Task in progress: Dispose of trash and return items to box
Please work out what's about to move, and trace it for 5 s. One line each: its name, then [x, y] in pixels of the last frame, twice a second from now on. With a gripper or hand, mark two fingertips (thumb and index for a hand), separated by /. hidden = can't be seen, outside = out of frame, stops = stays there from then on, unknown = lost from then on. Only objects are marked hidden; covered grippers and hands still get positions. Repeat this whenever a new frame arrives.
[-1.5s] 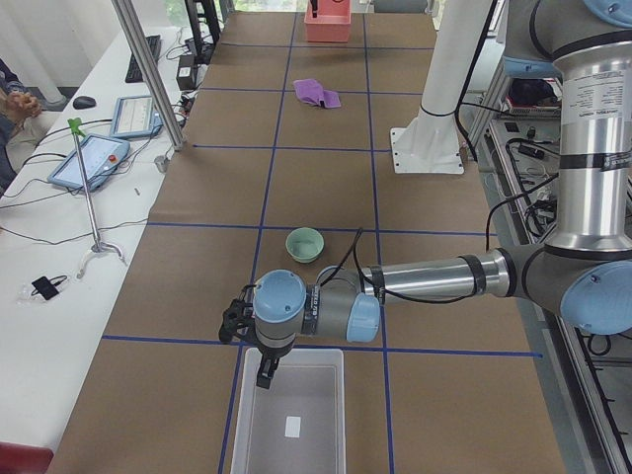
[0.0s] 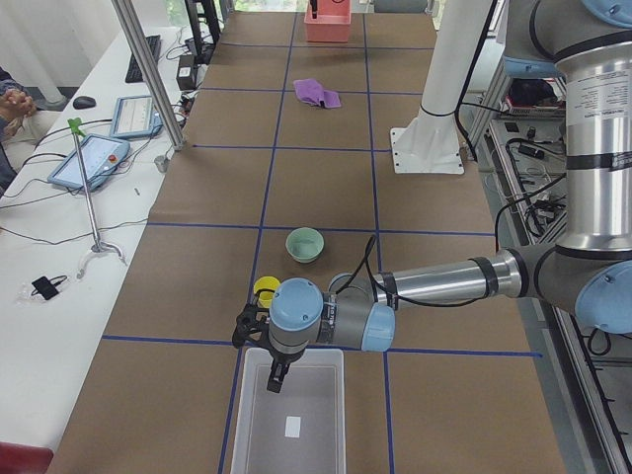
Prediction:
bystander's hand: [25, 94]/[32, 104] [31, 99]/[42, 106] [38, 106]/[51, 109] [38, 124]/[46, 129] [38, 135]/[43, 141] outside outside outside outside outside outside
robot's left gripper: [275, 381]/[288, 344] [277, 365]/[288, 329] [281, 333]/[285, 299] [301, 292]/[299, 262] [318, 265]/[312, 240] [318, 266]/[311, 243] [313, 269]/[307, 249] [311, 262]/[309, 256] [315, 246]/[315, 245] [298, 252]/[298, 251] [268, 312]/[268, 311]

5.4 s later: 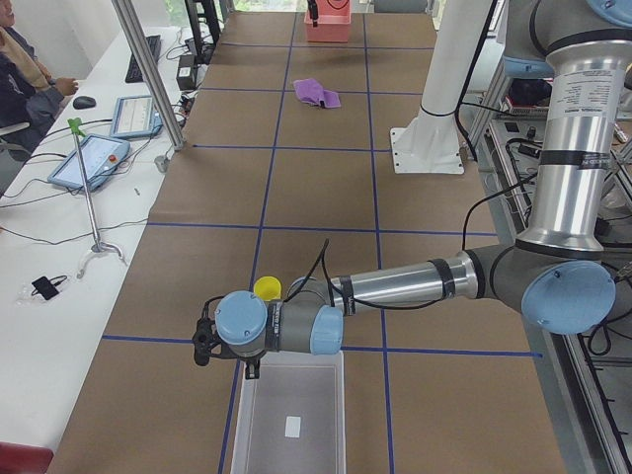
light green bowl: hidden hidden hidden hidden [287, 400] [284, 418] [284, 423] [285, 421] stops
robot's left gripper: [255, 354]/[255, 353] [261, 383]/[261, 383] [275, 406]/[275, 406] [283, 419]/[283, 418] [285, 430]/[285, 429] [278, 431]/[278, 424] [251, 391]/[250, 355] [245, 333]/[240, 301] [263, 311]/[260, 283] [276, 318]/[274, 293] [278, 315]/[276, 300]

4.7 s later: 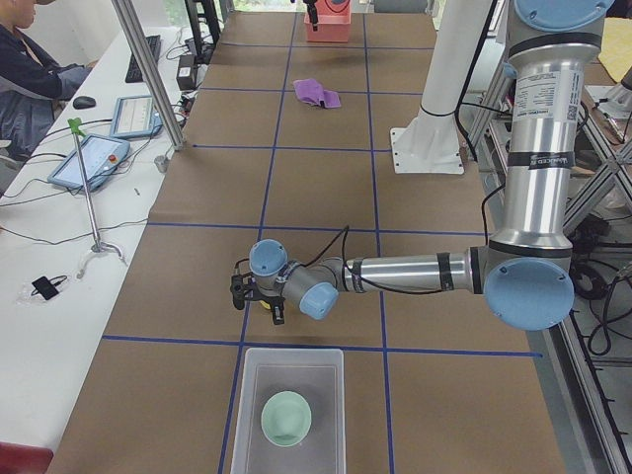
robot's left gripper: [279, 320]/[276, 297] [278, 309]/[277, 301] [277, 295]/[277, 294] [268, 322]/[268, 321] [268, 380]/[268, 379] [285, 433]/[285, 432] [299, 453]/[299, 452] [303, 462]/[303, 460] outside outside outside/[298, 464]

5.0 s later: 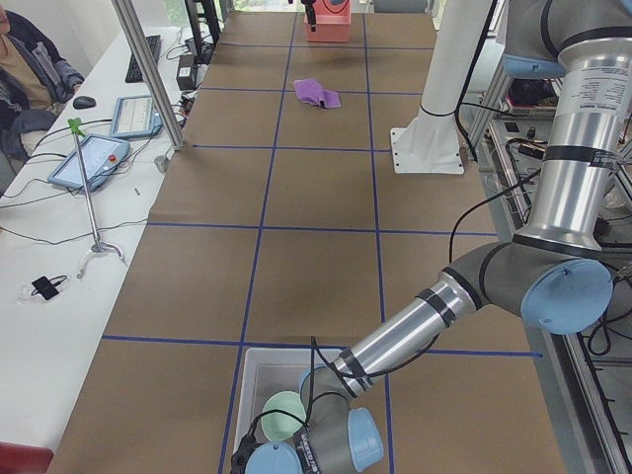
purple cloth: [316, 94] [316, 94] [316, 94] [316, 94] [316, 94] [316, 94] [317, 95] [310, 79] [310, 48] [313, 16] [319, 16]
robot's left gripper: outside/[298, 464] [250, 432]/[257, 398] [242, 333]/[244, 304] [252, 285]/[253, 259] [256, 282]/[256, 257] [261, 284]/[261, 258] [262, 283]/[263, 257] [264, 283]/[264, 258] stops
robot's right gripper: [314, 37]/[311, 30] [314, 36]/[311, 29] [314, 47]/[312, 39] [314, 76]/[315, 68] [315, 85]/[318, 77] [311, 91]/[316, 82] [313, 90]/[314, 87] [308, 72]/[308, 71] [306, 34]/[307, 34] outside outside

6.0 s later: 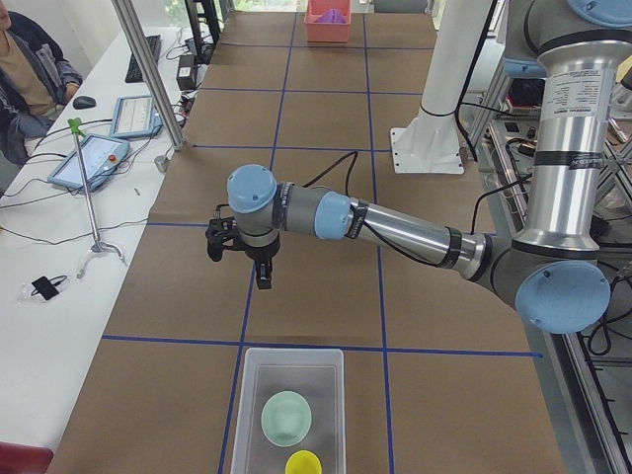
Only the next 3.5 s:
bystander's hand: [67, 94]/[67, 102] [54, 95]/[61, 103] [47, 96]/[56, 104] [51, 97]/[57, 106] [55, 98]/[57, 107] [52, 87]/[52, 96] [48, 73]/[46, 83] [43, 60]/[39, 70]
robot's left gripper: [266, 283]/[266, 256] [263, 274]/[267, 241] [265, 271]/[270, 240] [265, 284]/[270, 252] [266, 309]/[279, 279] [276, 315]/[289, 284] [278, 311]/[292, 280] [281, 304]/[294, 273]
robot's right gripper: outside [315, 6]/outside [311, 15]/[310, 7] stops

